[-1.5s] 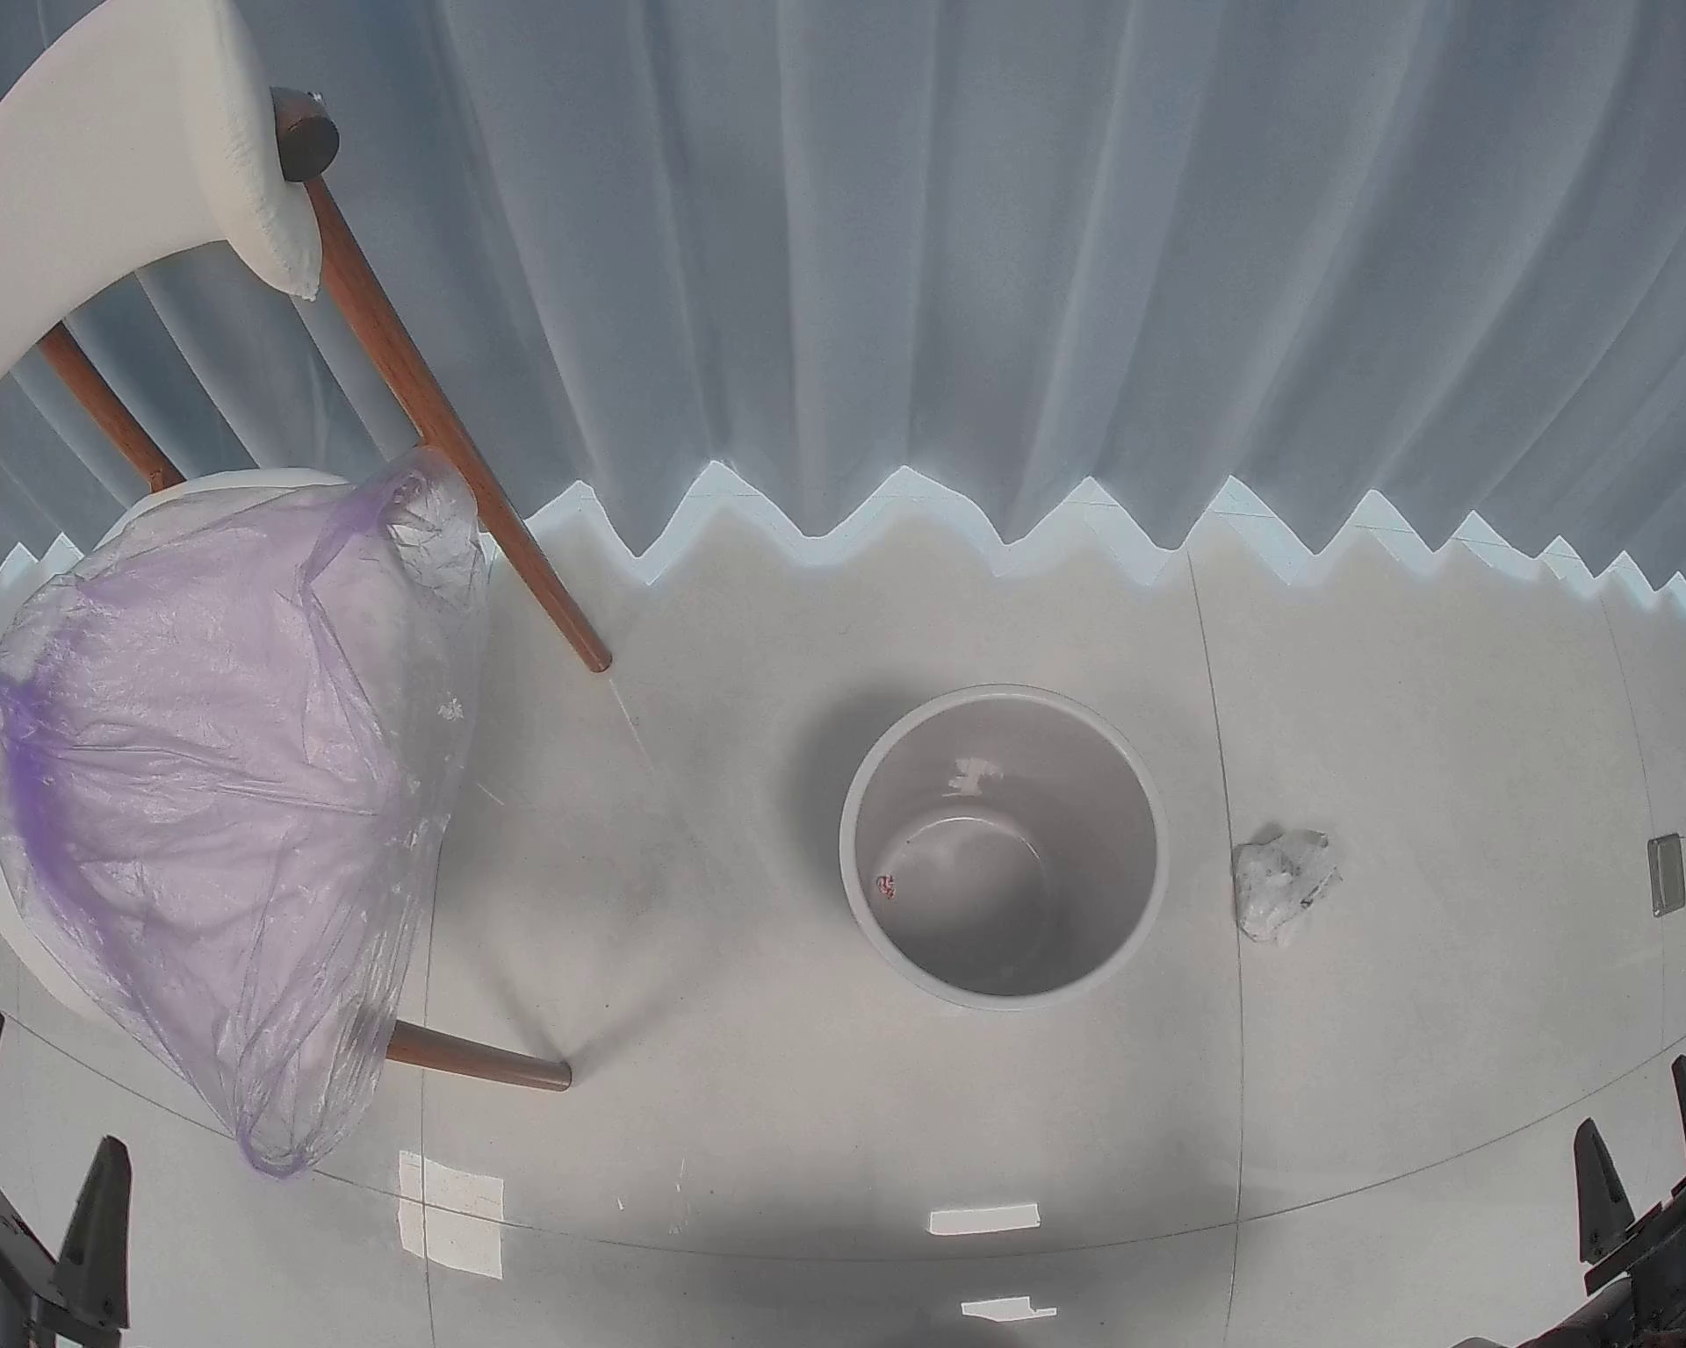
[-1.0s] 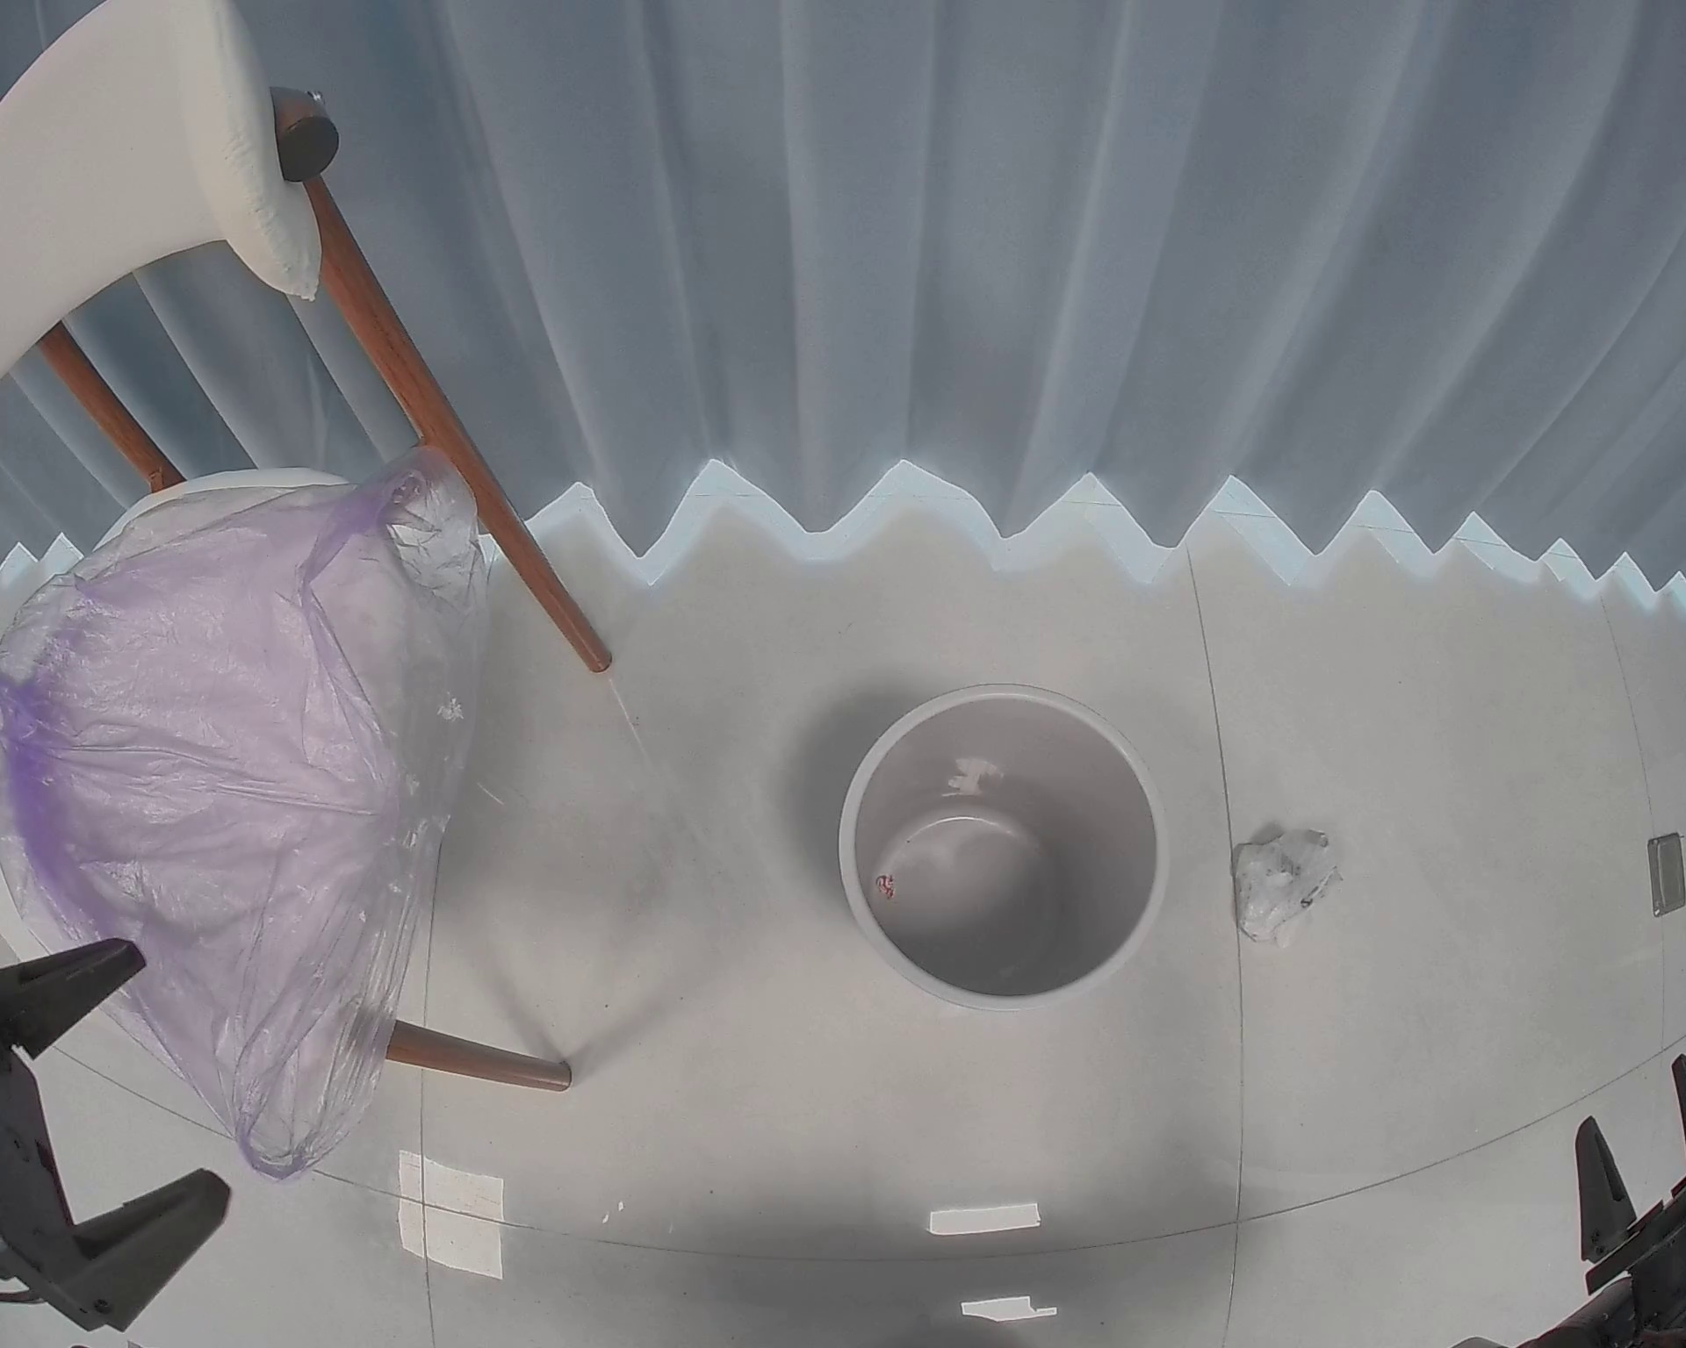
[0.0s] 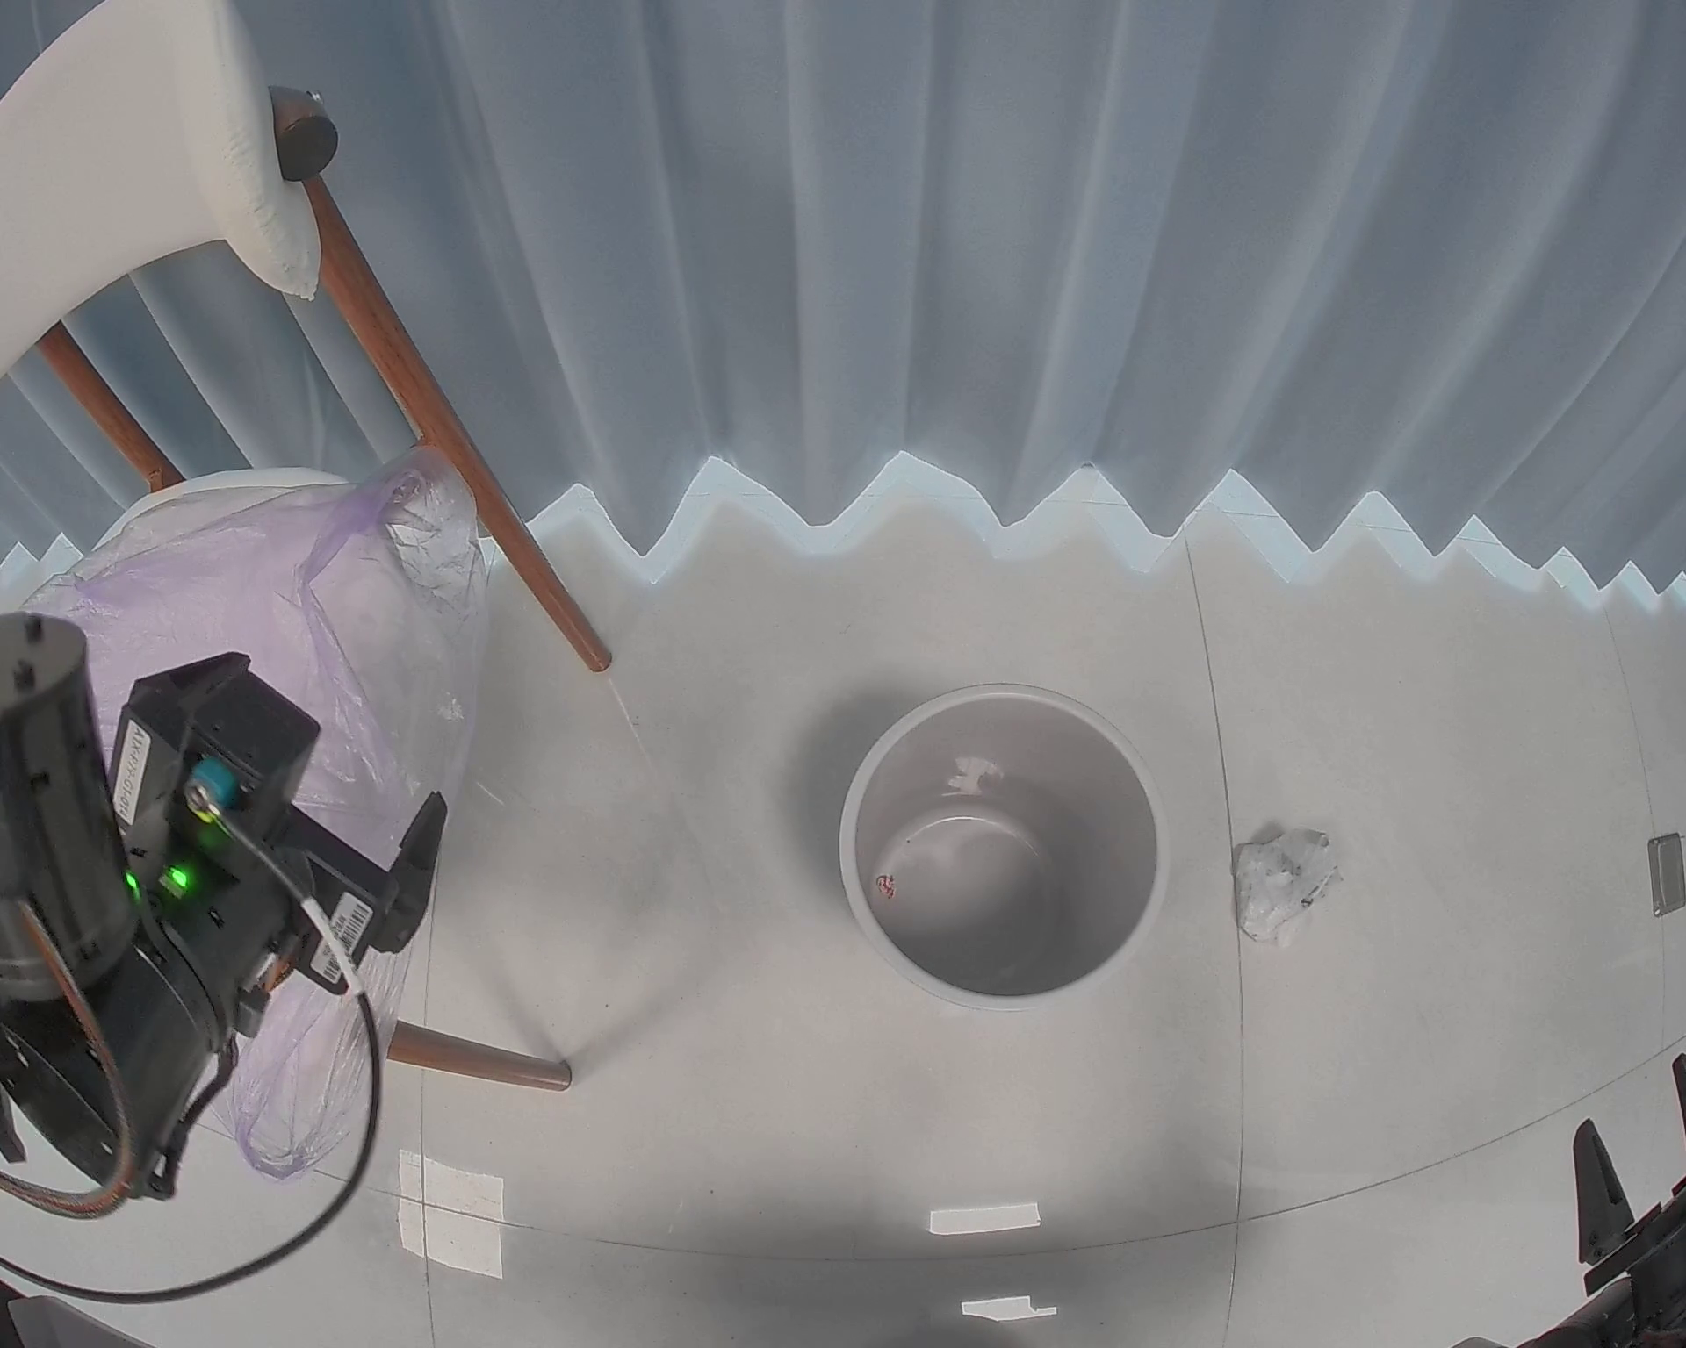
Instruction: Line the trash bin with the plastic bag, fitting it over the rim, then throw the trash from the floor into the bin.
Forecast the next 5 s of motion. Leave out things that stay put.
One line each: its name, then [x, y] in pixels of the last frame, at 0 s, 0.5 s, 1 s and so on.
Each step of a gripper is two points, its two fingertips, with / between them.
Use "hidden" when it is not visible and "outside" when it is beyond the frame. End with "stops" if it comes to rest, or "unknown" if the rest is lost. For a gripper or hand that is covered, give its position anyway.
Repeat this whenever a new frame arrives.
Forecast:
purple plastic bag: [242, 785] [242, 785] [242, 785] [242, 785] [242, 785] [240, 777] [295, 737] [547, 707] [798, 677] [887, 712] [934, 764]
robot's left gripper: [251, 674]/[431, 810] [292, 763]/[453, 896] [324, 791]/[465, 920] [323, 774]/[459, 895] [349, 757]/[468, 862] [371, 789]/[379, 796] [358, 675]/[370, 681] [478, 545]/[492, 550] [1004, 610]/[1025, 617] [1132, 546]/[1152, 550] [956, 626]/[970, 629]

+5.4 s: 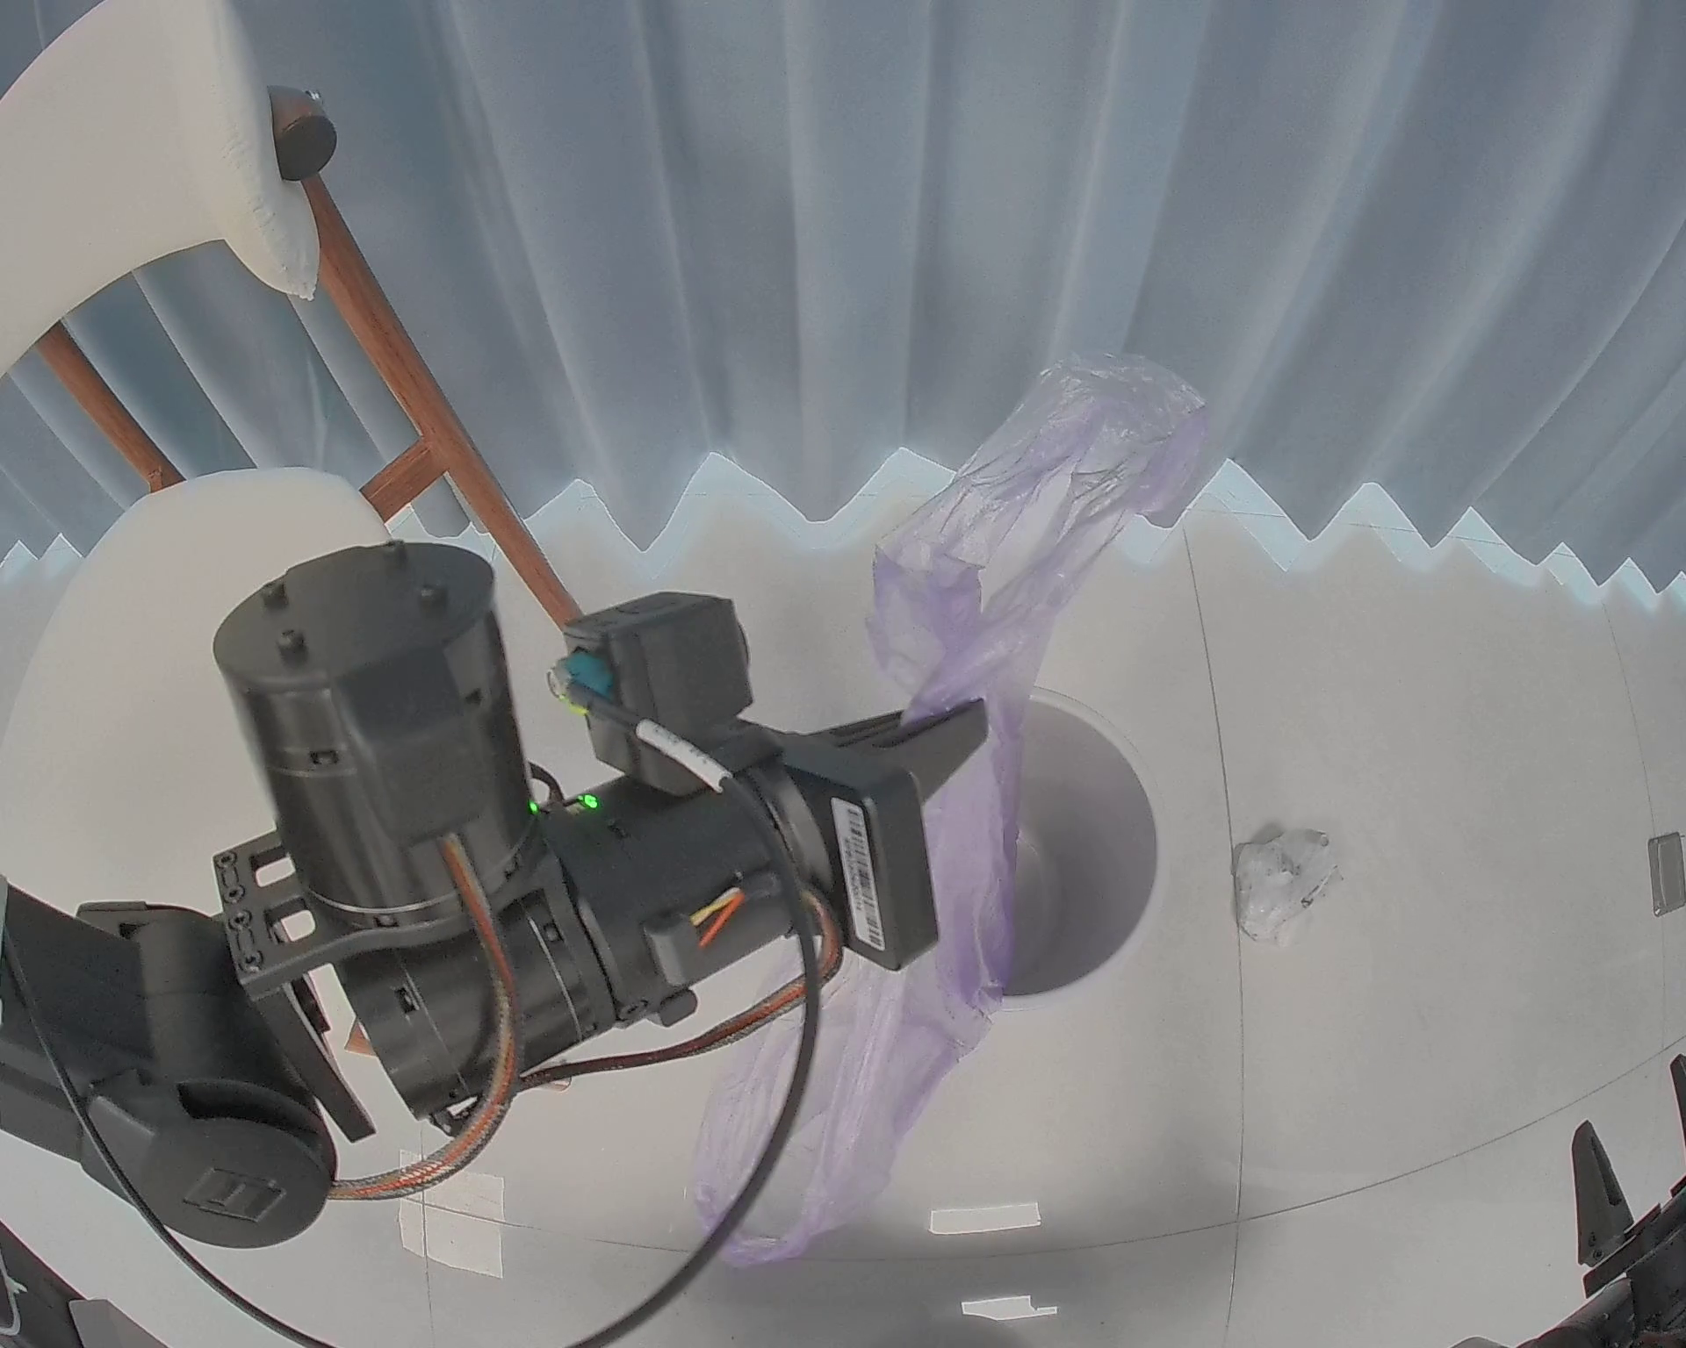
purple plastic bag: [943, 800] [948, 832] [954, 821] [1012, 806] [1023, 816] [1017, 816] [1015, 816] [1035, 804] [1045, 795] stops
robot's left gripper: [967, 717]/[978, 720] [956, 732]/[965, 732] [948, 780]/[956, 785] [1052, 754]/[1059, 762] [1053, 774]/[1060, 781] [1031, 786]/[1039, 793] [1018, 795]/[1026, 801] [1016, 734]/[1108, 805] [856, 722]/[1033, 805] [797, 749]/[966, 764] [764, 808]/[906, 796]
robot's right gripper: [1585, 1130]/[1674, 1069] [1589, 1126]/[1675, 1071] [1588, 1127]/[1676, 1069] [1624, 1077]/outside [1554, 831]/[1601, 842] [1179, 670]/[1265, 763] [1096, 653]/[1131, 691] [1180, 657]/[1185, 662] [1226, 720]/[1230, 721] [1215, 761]/[1220, 762] [1222, 756]/[1227, 757]

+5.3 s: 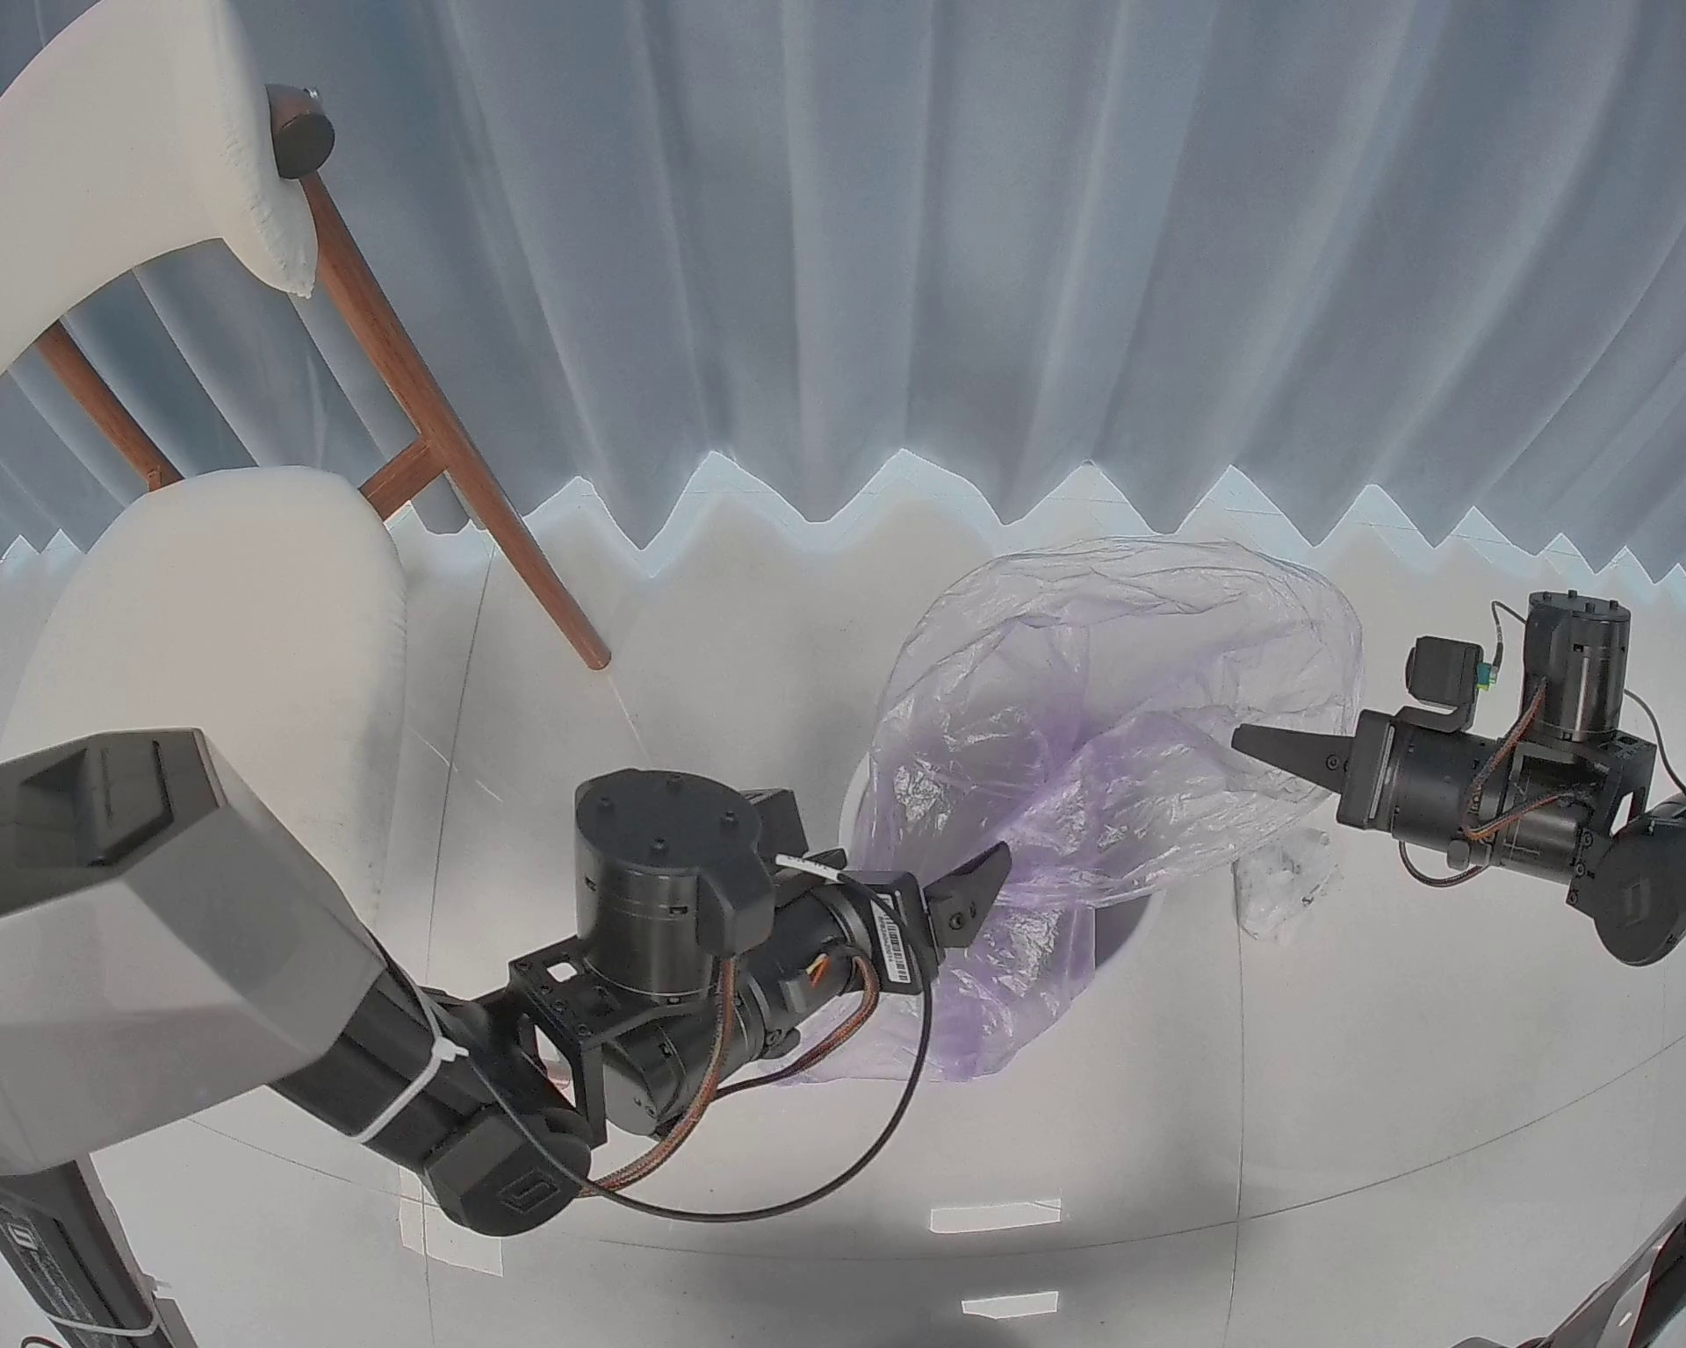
purple plastic bag: [1054, 790] [1067, 800] [1074, 807] [1045, 786] [1025, 755] [1014, 749] [1010, 759] [1007, 776] [1004, 798] [1001, 819] [998, 814]
robot's left gripper: [843, 857]/[996, 855] [768, 812]/[888, 766] [850, 853]/[965, 809] [823, 728]/[828, 725] [868, 668]/[874, 665] [784, 671]/[790, 669] [776, 710]/[782, 708] [747, 708]/[753, 705] [759, 774]/[765, 772] [743, 834]/[749, 832] [722, 817]/[775, 800]
robot's right gripper: [1240, 747]/[1244, 748] [1287, 750]/[1289, 751] [1300, 776]/[1302, 777] [1289, 719]/[1292, 720] [1190, 700]/[1195, 701] [1194, 708]/[1199, 710] [1227, 729]/[1231, 731] [1214, 708]/[1218, 711] [1208, 765]/[1212, 768] [1209, 835]/[1214, 837] [1212, 814]/[1246, 830]

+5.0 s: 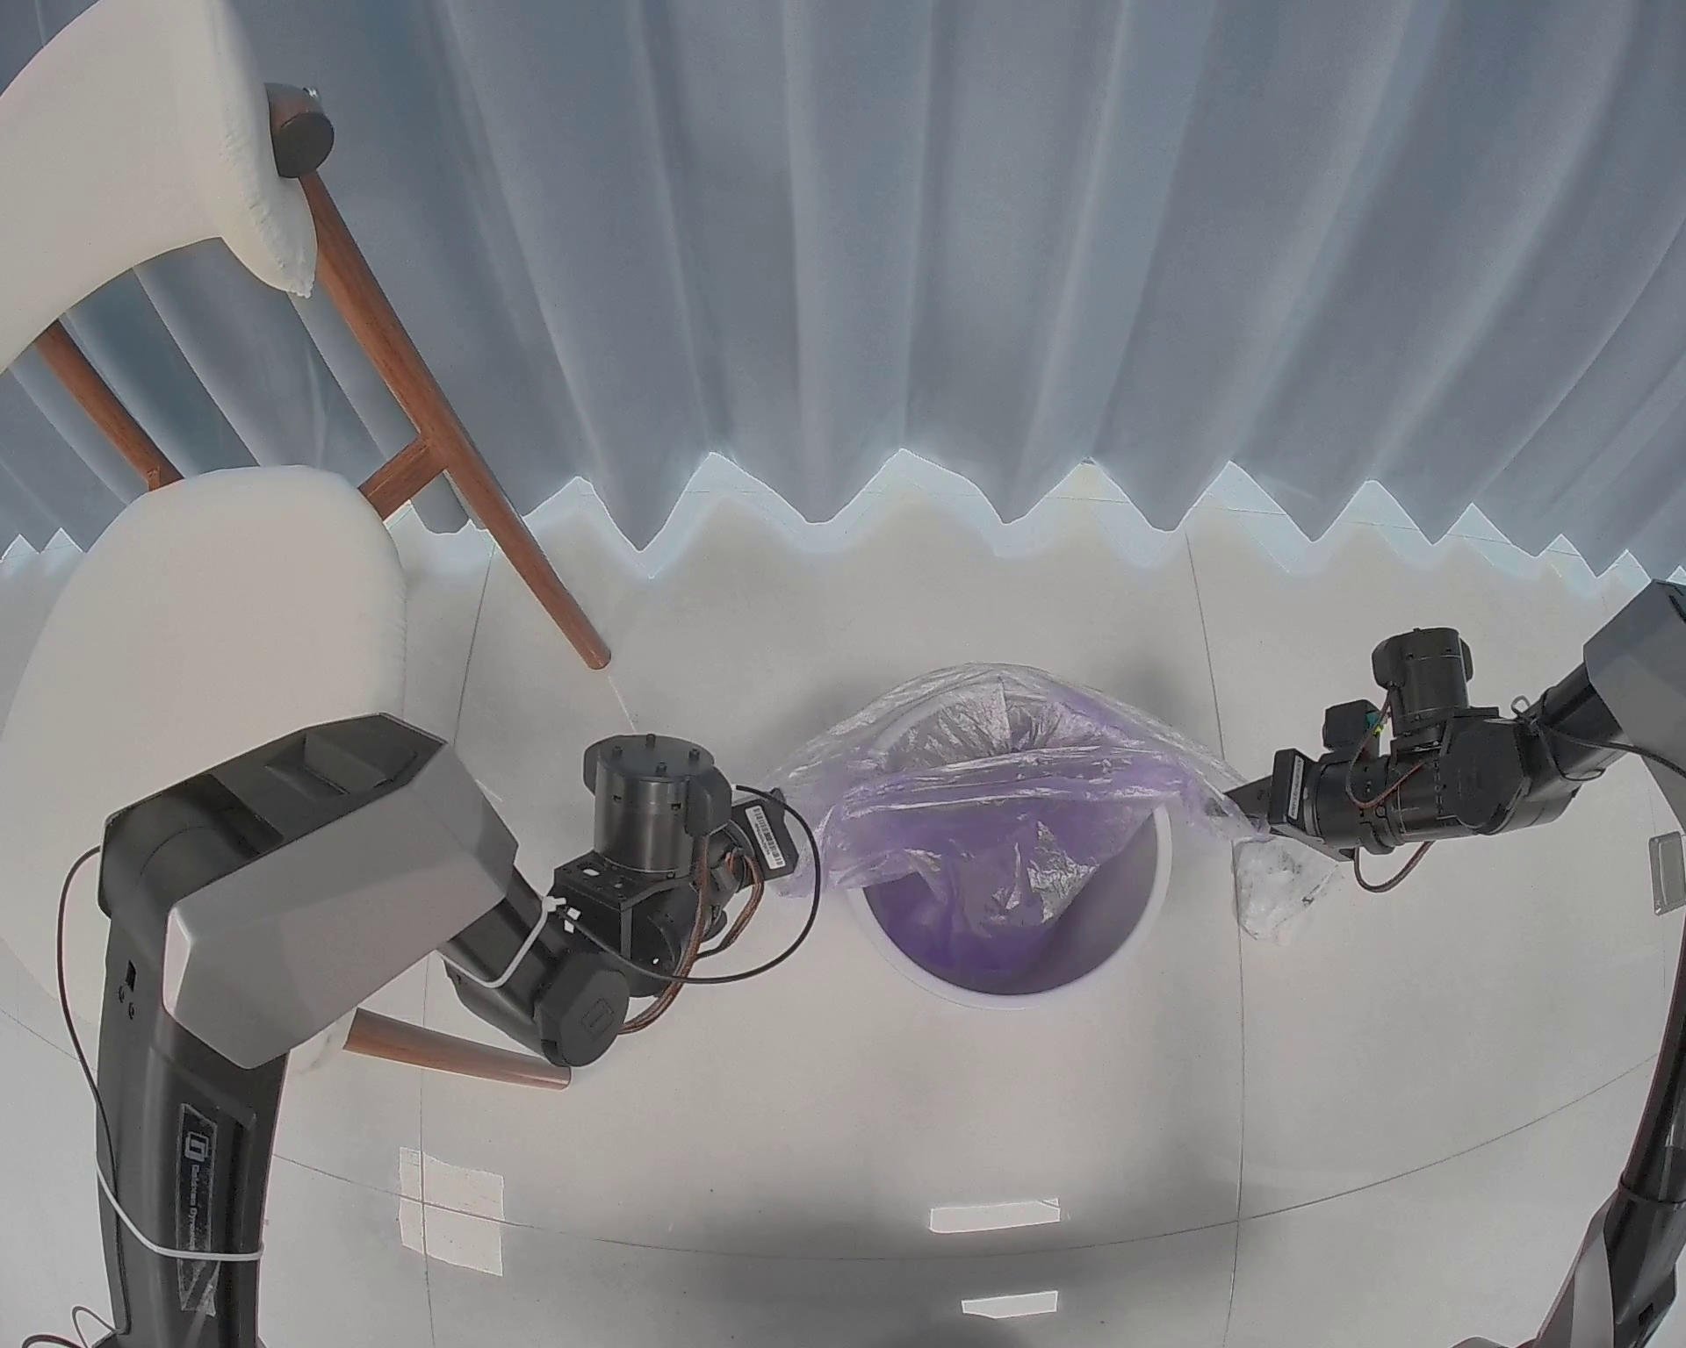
purple plastic bag: [998, 814] [997, 813] [997, 812] [996, 811] [996, 811] [996, 811] [999, 822] [1003, 841] [1008, 860] [1004, 870] [1001, 874]
robot's left gripper: [722, 817]/[775, 800] [625, 834]/[741, 796] [615, 700]/[718, 645] [781, 647]/[884, 659] [897, 719]/[979, 830] [927, 743]/[999, 851] [946, 791]/[975, 831] [1013, 895]/[1016, 901] [1012, 1036]/[1015, 1042] [1002, 1073]/[1014, 1096] [1001, 982]/[1069, 1104]
robot's right gripper: [1212, 814]/[1246, 830] [1282, 773]/[1346, 803] [1434, 821]/[1484, 869] [1509, 932]/[1548, 972] [1556, 1042]/[1582, 1058] [1564, 1051]/[1586, 1059] [1555, 1066]/[1578, 1071] [1549, 1074]/[1573, 1077] [1548, 1074]/[1572, 1077] [1540, 1080]/[1564, 1083] [1532, 1000]/[1558, 1031]

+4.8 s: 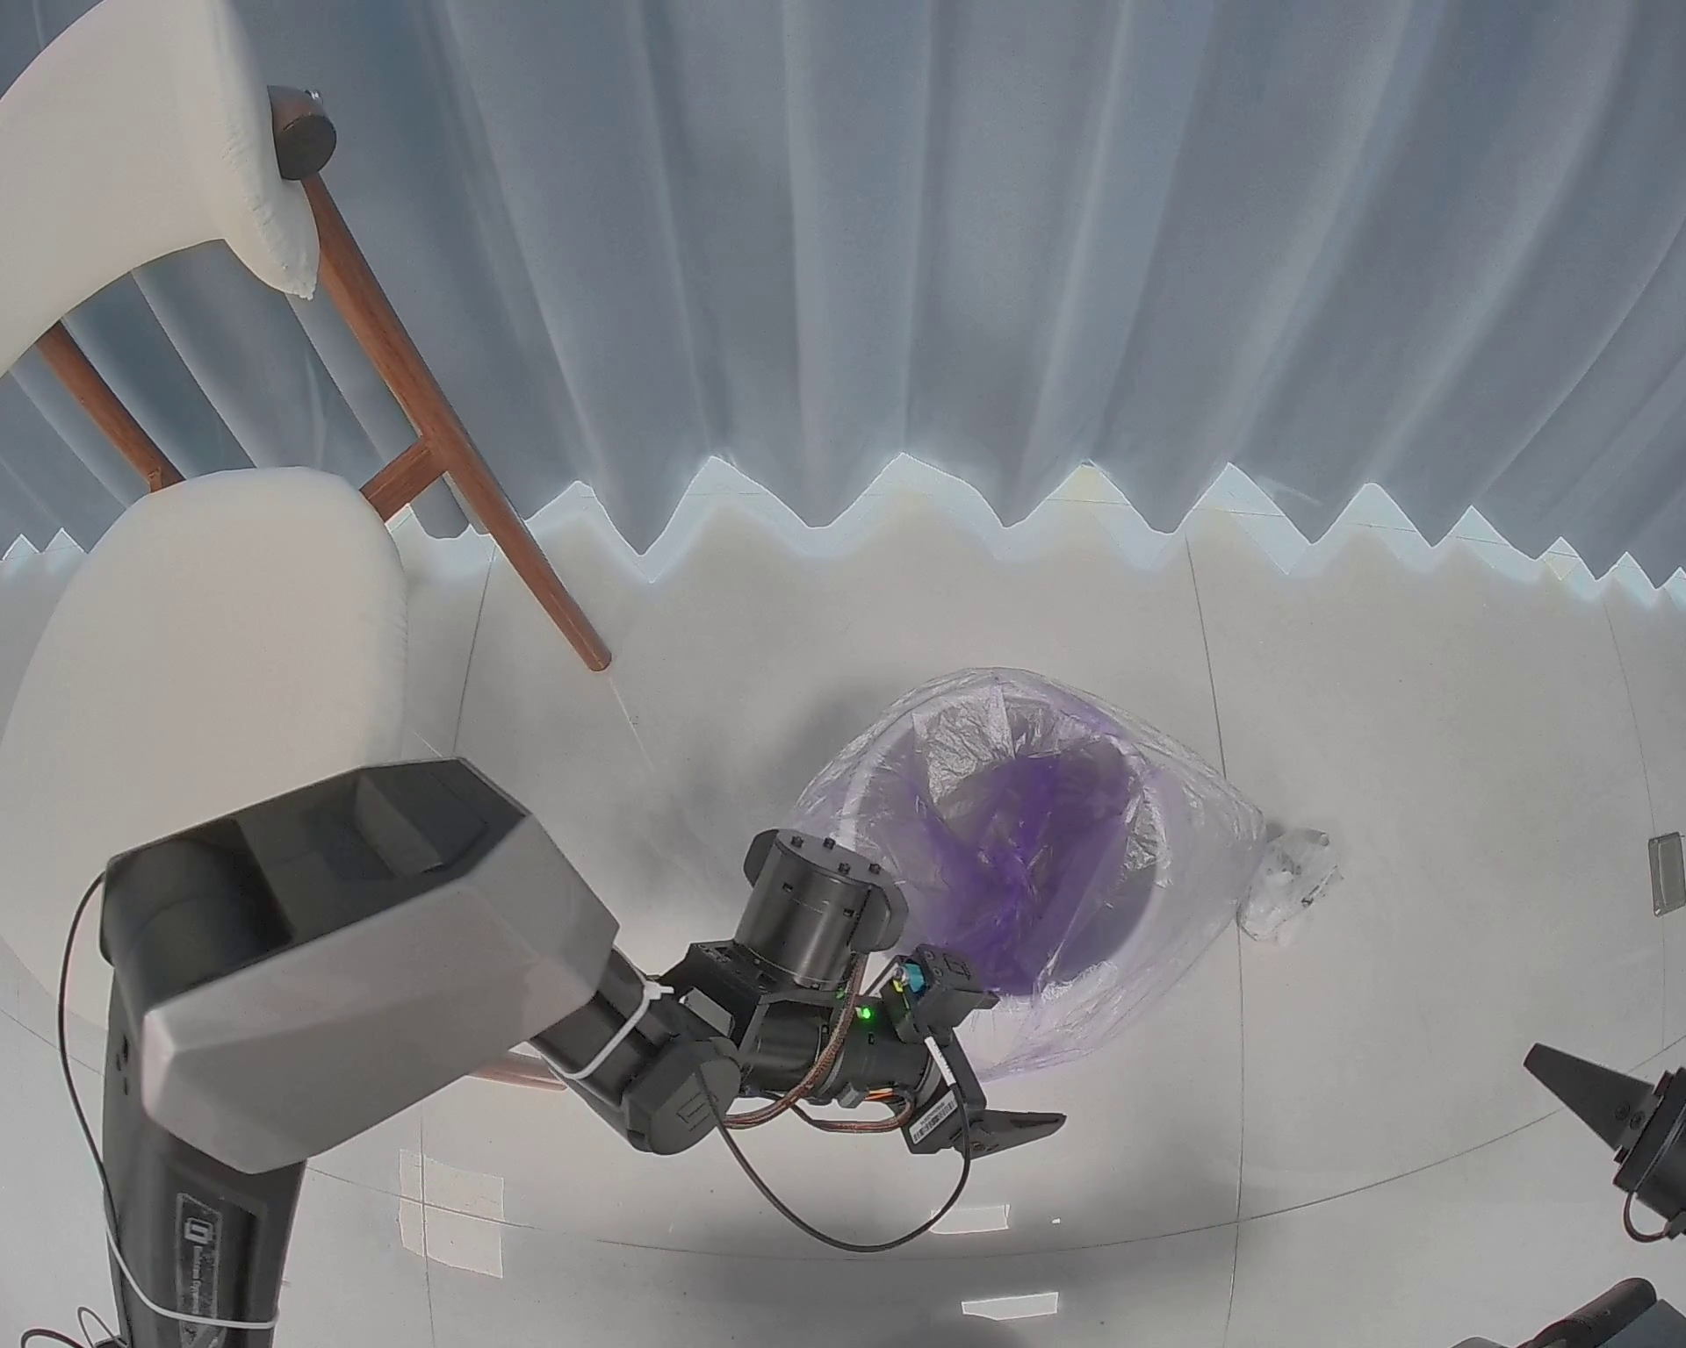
purple plastic bag: [1001, 874] [1001, 874] [1001, 874] [1000, 874] [991, 875] [981, 877] [985, 877] [985, 877] [984, 879] [985, 894] [1013, 945]
gray trash bin: [1004, 845] [1004, 845] [1004, 845] [1004, 845] [1004, 845] [1004, 845] [1004, 845] [1004, 845] [1003, 847] [1003, 862] [1029, 909]
robot's left gripper: [993, 1002]/[1054, 1118] [972, 874]/[1080, 995] [567, 588]/[699, 641] [373, 601]/[491, 635] [357, 619]/[474, 657] [317, 643]/[433, 683] [268, 627]/[380, 662] [225, 623]/[335, 653] [214, 644]/[322, 675] [226, 643]/[335, 678] [410, 714]/[520, 783]
robot's right gripper: [1536, 1060]/[1559, 1073] [1474, 914]/[1518, 962] [1317, 914]/[1386, 953] [1200, 904]/[1279, 932] [1164, 906]/[1247, 927] [1157, 904]/[1243, 921] [1189, 852]/[1279, 871] [1101, 861]/[1200, 870] [1074, 869]/[1171, 878] [1105, 875]/[1131, 877] [1166, 878]/[1179, 878]

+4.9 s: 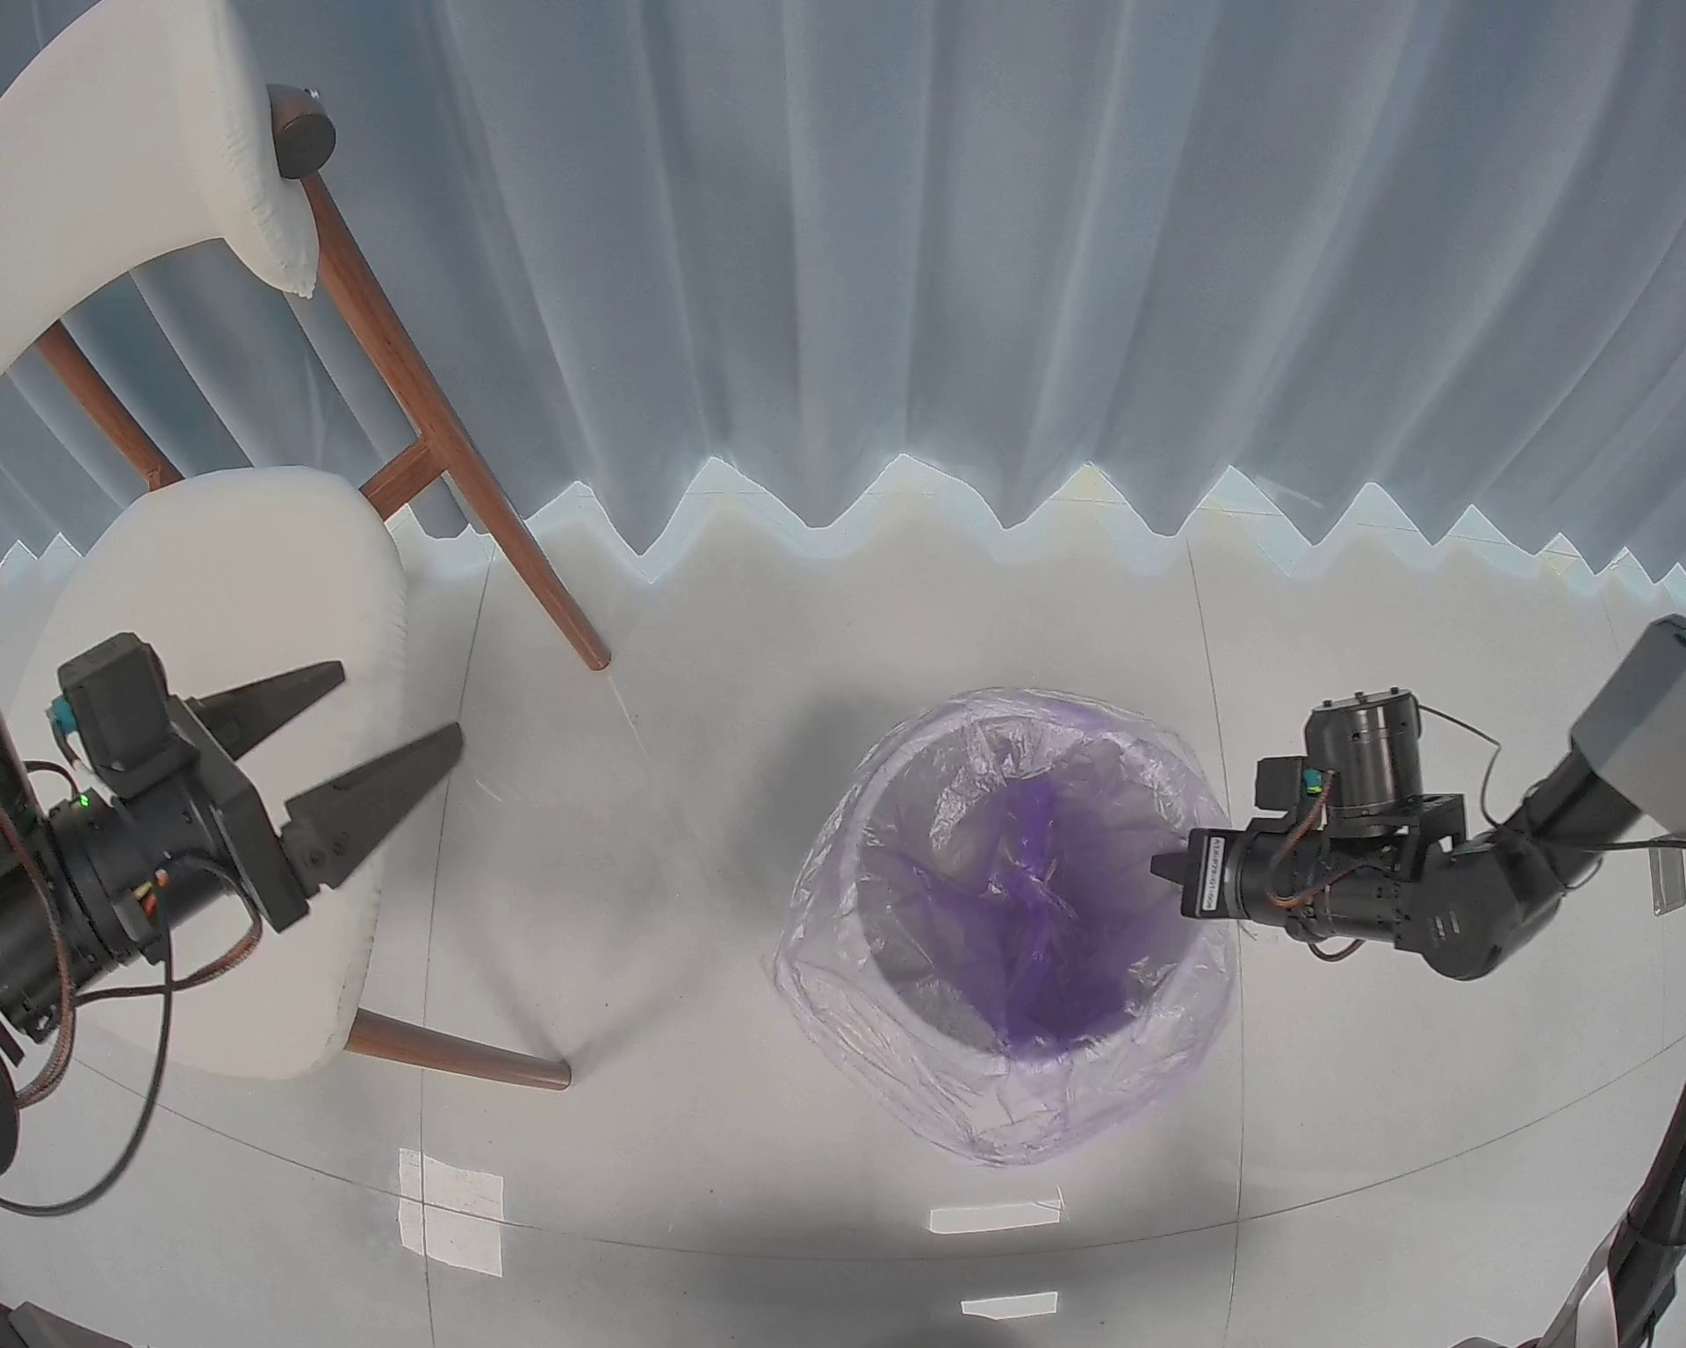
purple plastic bag: [1006, 921] [1041, 1040] [1038, 1056] [1029, 1069] [1026, 1074] [1024, 1082] [1014, 1090] [1014, 1090] [1017, 1090] stops
gray trash bin: [1022, 887] [1059, 998] [1054, 1016] [1044, 1033] [1042, 1040] [1039, 1049] [1027, 1058] [1027, 1058] [1030, 1058] [1035, 1069] [1039, 1076]
robot's left gripper: [344, 673]/[454, 740] [630, 805]/[729, 819] [782, 844]/[892, 852] [852, 783]/[867, 782] [811, 769]/[836, 767] [802, 781]/[926, 800] [816, 807]/[940, 831] [819, 812]/[942, 834] [849, 842]/[975, 870] [857, 819]/[984, 831] [862, 797]/[989, 792]
robot's right gripper: [1156, 866]/[1169, 867] [1210, 945]/[1222, 942] [1213, 954]/[1224, 950] [1200, 968]/[1212, 963] [1206, 968]/[1217, 963] [1206, 975]/[1217, 970] [1197, 985]/[1209, 979] [1196, 988]/[1208, 983] [1199, 986]/[1211, 980] [1203, 995]/[1215, 989] [1207, 1009]/[1219, 1003]

